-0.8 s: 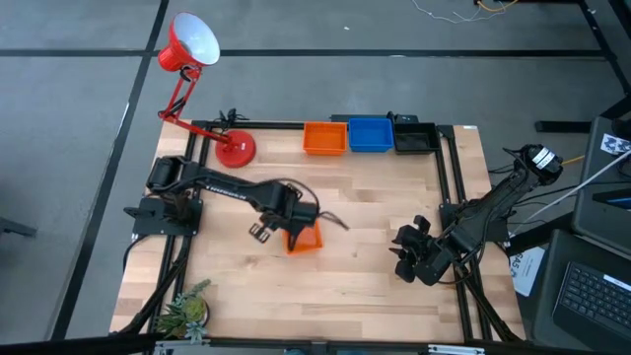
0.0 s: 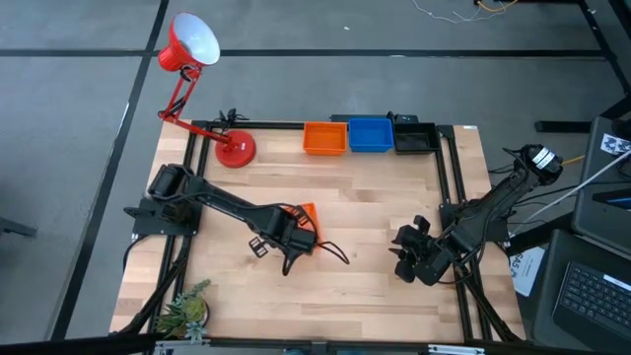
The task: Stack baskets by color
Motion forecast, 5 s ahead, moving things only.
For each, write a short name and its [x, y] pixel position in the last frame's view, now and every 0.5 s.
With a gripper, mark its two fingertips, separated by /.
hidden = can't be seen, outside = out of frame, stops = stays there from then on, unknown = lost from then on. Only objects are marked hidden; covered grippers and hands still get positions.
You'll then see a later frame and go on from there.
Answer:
orange plastic basket: [302, 227] [310, 217] [332, 175] [328, 123] [321, 127] [320, 131] stops
robot's left gripper: [287, 229]/[282, 233] [288, 233]/[283, 236] [324, 200]/[324, 200] [325, 129]/[325, 129] [323, 143]/[323, 143] [321, 140]/[321, 140] [320, 137]/[321, 141] [331, 141]/[332, 145] [304, 180]/[305, 185] [290, 179]/[291, 183] [272, 196]/[273, 200]
robot's right gripper: [390, 250]/[392, 243] [390, 250]/[393, 243] [390, 250]/[393, 243] [391, 250]/[393, 243] [391, 249]/[394, 242] [391, 250]/[394, 243] [392, 251]/[394, 244] [392, 252]/[394, 245] [396, 265]/[399, 258] [389, 255]/[390, 247] [372, 262]/[369, 254]

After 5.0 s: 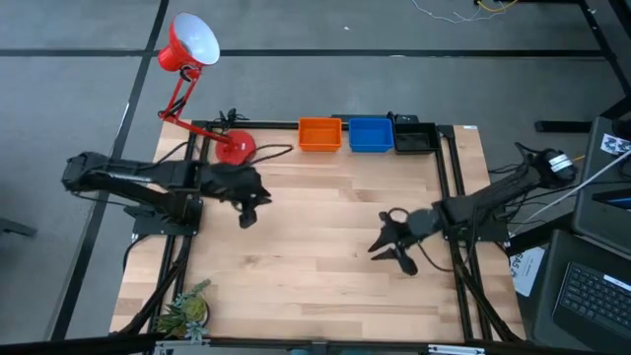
robot's left gripper: [272, 196]/[273, 200] [271, 211]/[270, 216] [261, 214]/[260, 219] [255, 214]/[254, 219] stops
robot's right gripper: [372, 262]/[369, 254] [371, 231]/[369, 225] [373, 202]/[374, 198] [374, 192]/[376, 187] [375, 208]/[374, 201] [385, 219]/[383, 212] [395, 226]/[392, 219] [404, 230]/[401, 222] stops

